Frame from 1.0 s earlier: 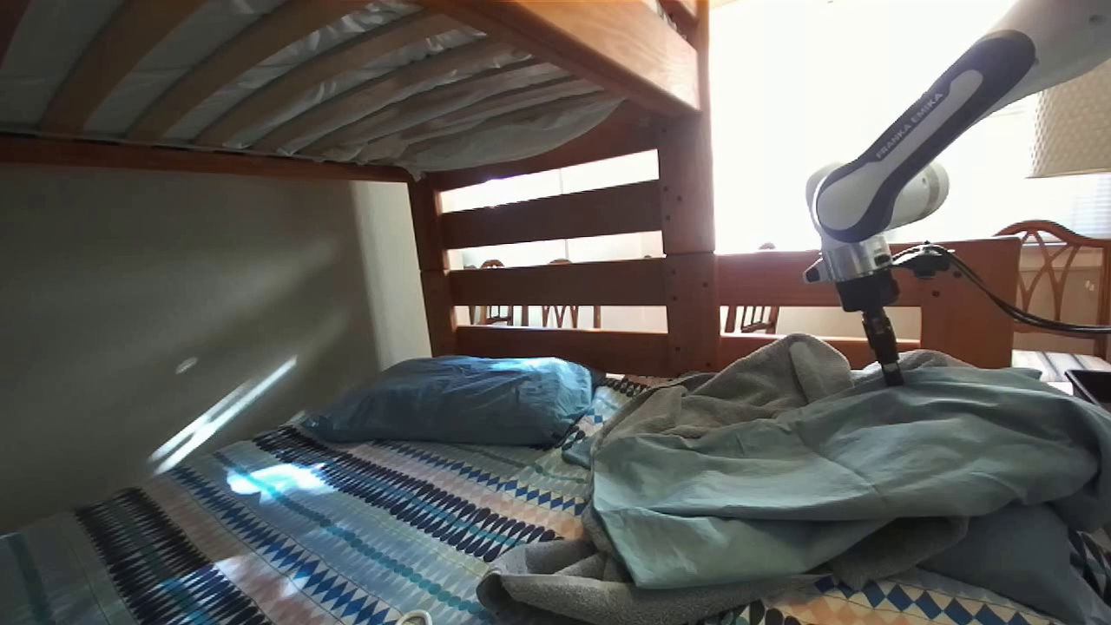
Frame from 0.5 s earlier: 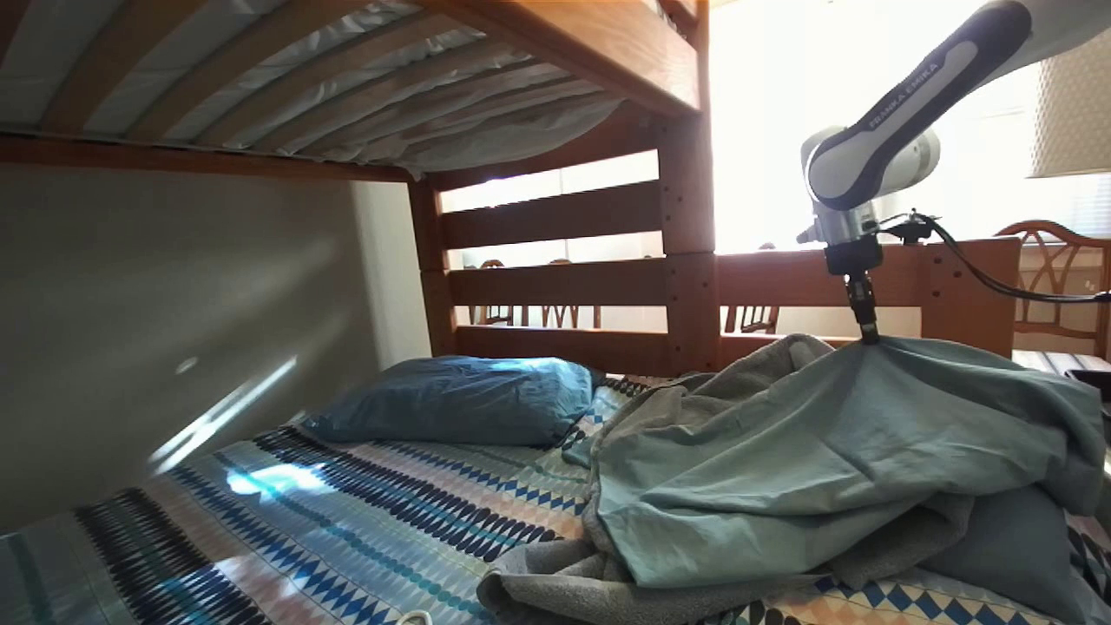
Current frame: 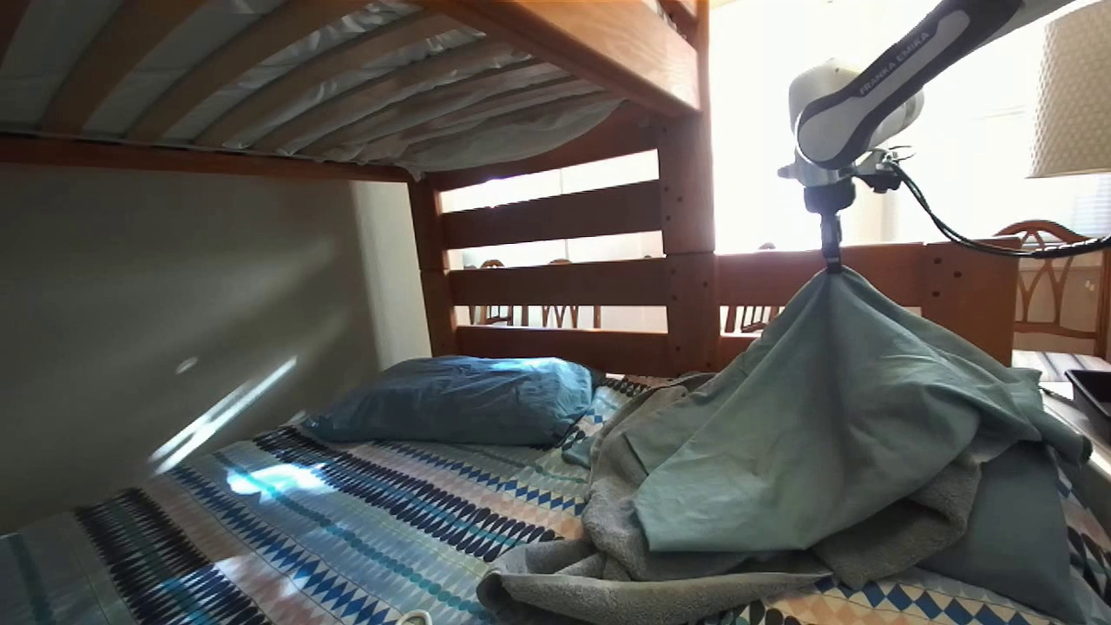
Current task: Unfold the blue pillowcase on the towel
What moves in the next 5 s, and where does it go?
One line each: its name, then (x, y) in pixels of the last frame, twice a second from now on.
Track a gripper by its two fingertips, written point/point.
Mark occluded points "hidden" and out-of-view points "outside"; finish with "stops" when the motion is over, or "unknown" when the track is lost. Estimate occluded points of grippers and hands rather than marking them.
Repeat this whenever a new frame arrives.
gripper: (837, 272)/(837, 273) (835, 299)/(834, 305) (817, 300)/(817, 316) (759, 312)/(770, 327) (732, 326)/(749, 339) (722, 343)/(741, 356) (712, 384)/(737, 401) (725, 395)/(751, 413) (737, 405)/(749, 414) (749, 411)/(749, 411) (756, 413)/(762, 417)

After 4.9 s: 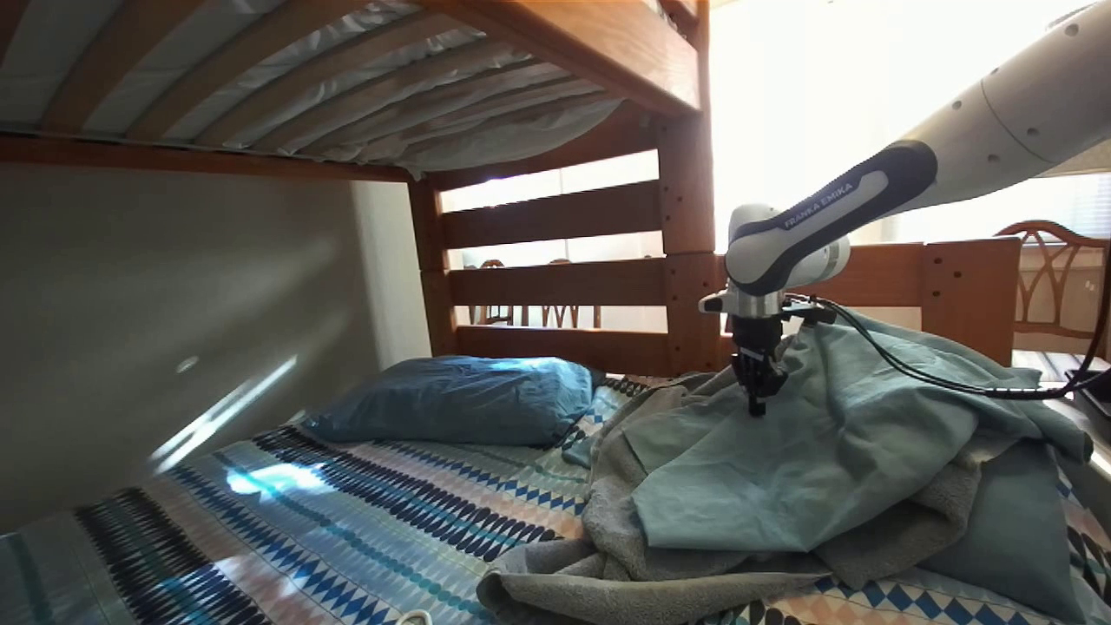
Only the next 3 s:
gripper: (758, 414)/(760, 416) (749, 410)/(767, 421) (759, 412)/(789, 427) (774, 429)/(788, 437) (780, 431)/(781, 431) (779, 422)/(793, 431) (755, 356)/(760, 374)

